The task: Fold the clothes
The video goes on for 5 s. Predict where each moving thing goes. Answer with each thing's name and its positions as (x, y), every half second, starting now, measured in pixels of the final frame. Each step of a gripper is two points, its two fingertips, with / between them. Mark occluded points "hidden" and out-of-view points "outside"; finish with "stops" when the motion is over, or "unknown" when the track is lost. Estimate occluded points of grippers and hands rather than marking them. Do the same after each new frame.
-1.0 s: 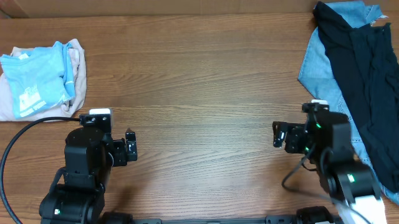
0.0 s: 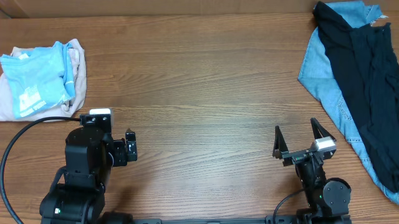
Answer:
robot's left gripper: (89, 134)/(128, 131) (89, 134)/(128, 131) (89, 134)/(128, 131) (89, 134)/(128, 131) (86, 151)/(124, 146) (101, 134)/(136, 132) (106, 132)/(139, 131) stops

